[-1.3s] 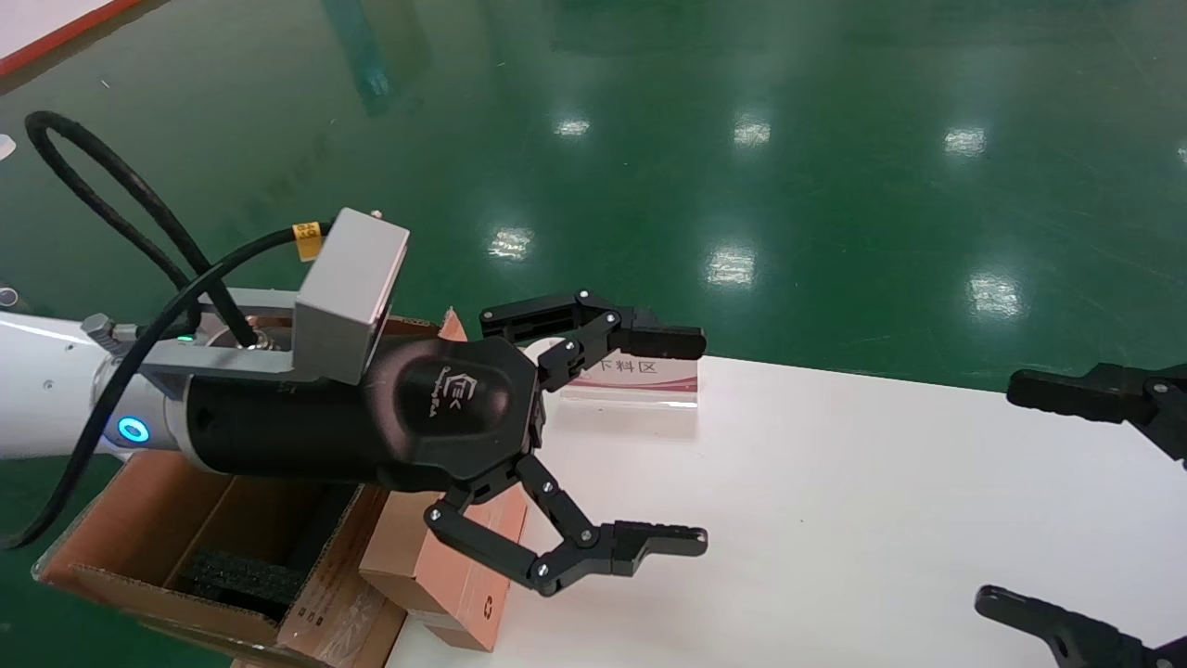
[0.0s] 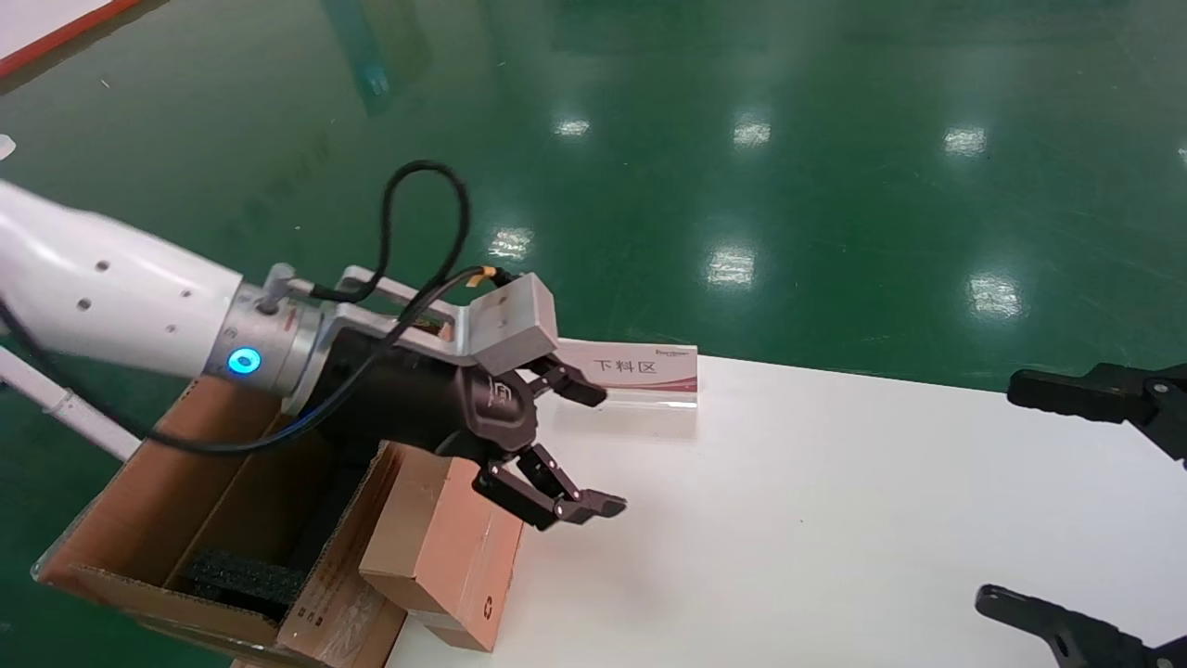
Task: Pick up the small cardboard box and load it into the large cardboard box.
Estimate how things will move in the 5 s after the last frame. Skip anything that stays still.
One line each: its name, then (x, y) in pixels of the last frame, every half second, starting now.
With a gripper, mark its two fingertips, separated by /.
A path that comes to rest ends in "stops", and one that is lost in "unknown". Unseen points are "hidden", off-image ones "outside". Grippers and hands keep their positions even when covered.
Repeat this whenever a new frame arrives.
small cardboard box: (445, 525) (445, 525) (445, 525) (445, 525) (445, 525) (445, 525) (445, 525) (443, 524) (437, 528) (443, 460) (457, 343)
robot's left gripper: (620, 502)/(610, 407) (565, 471)/(541, 398) (510, 430)/(476, 368) (481, 456)/(445, 395) (479, 479)/(442, 419) (473, 494)/(435, 434) (467, 510)/(429, 450) (467, 510)/(430, 451) (465, 504)/(436, 458) (463, 489)/(447, 464) (479, 373)/(463, 355)
robot's right gripper: outside/(1179, 450) outside/(1179, 450) outside/(1179, 450) outside/(1179, 450) outside/(1179, 450) outside/(1179, 450) outside/(1180, 449) outside/(1179, 450) (1159, 666)/(1162, 458) (1122, 607)/(1127, 486) (1108, 557)/(1110, 521)

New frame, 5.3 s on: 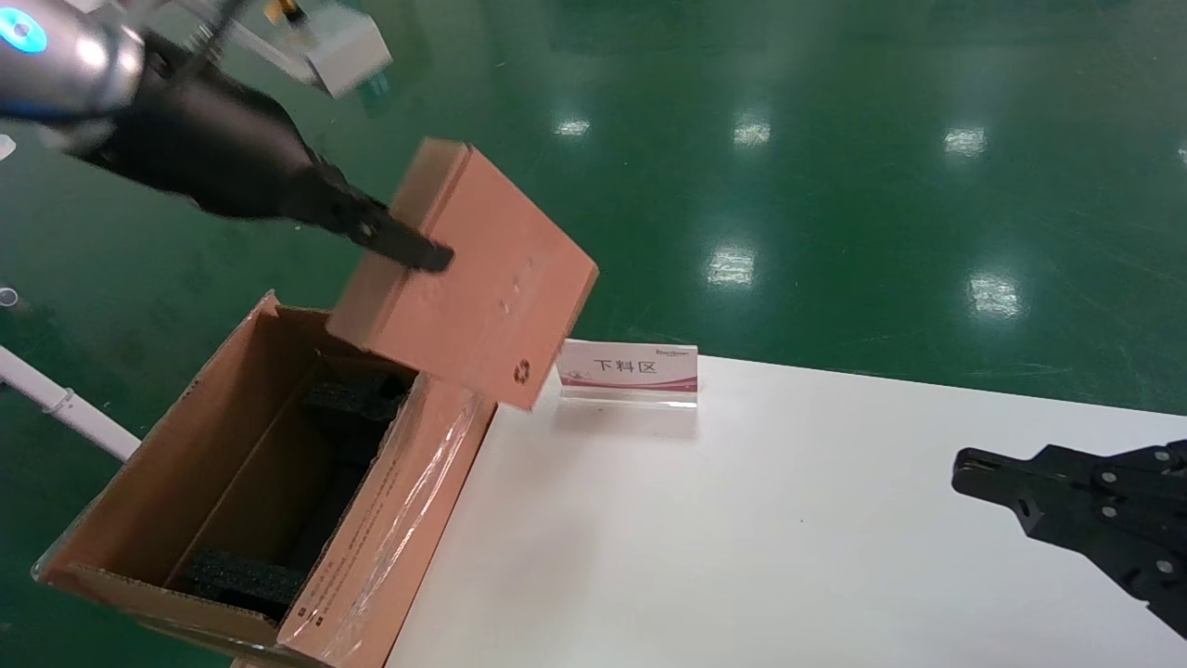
small cardboard box: (466, 273) (364, 316) (263, 360) (188, 400) (215, 424) (212, 450) (187, 445) stops
robot's left gripper: (447, 253)/(429, 236) (327, 182)/(307, 164) (235, 280)/(218, 260) (218, 355)/(202, 338) (240, 382)/(223, 367) (235, 405)/(218, 391) (217, 401)/(200, 386) (209, 395)/(190, 380) (211, 395)/(192, 380) stops
robot's right gripper: (1107, 545)/(1108, 531) (1107, 544)/(1107, 533) (1107, 546)/(1108, 531) (1111, 574)/(1114, 508) (1138, 636)/(1142, 471) outside/(1173, 452) outside/(1180, 449) stops

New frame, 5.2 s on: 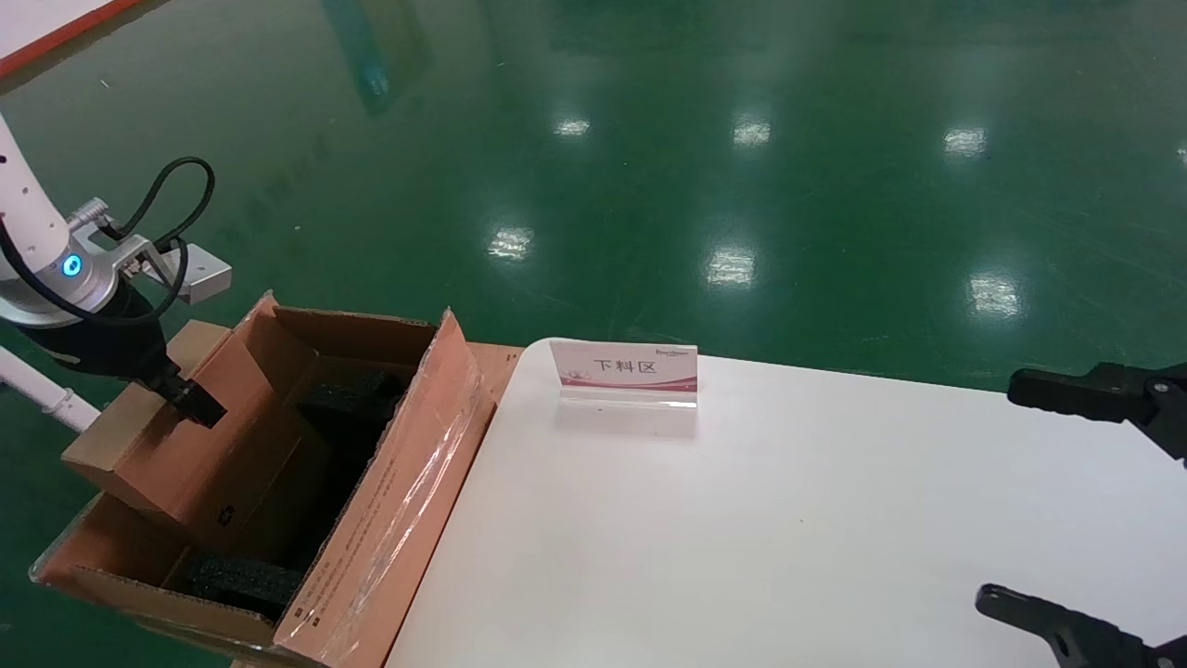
small cardboard box: (189, 438) (199, 446) (203, 446) (206, 445) (210, 443) (206, 451) (261, 490) (295, 514) stops
robot's left gripper: (218, 398)/(202, 387) (227, 405)/(212, 394) (230, 393)/(215, 383) (234, 387)/(219, 377) (230, 400)/(216, 390) (227, 406)/(210, 394) (236, 407)/(204, 384) (318, 348)/(275, 311) (409, 306)/(364, 258) (495, 343)/(459, 286) (618, 416)/(591, 342)

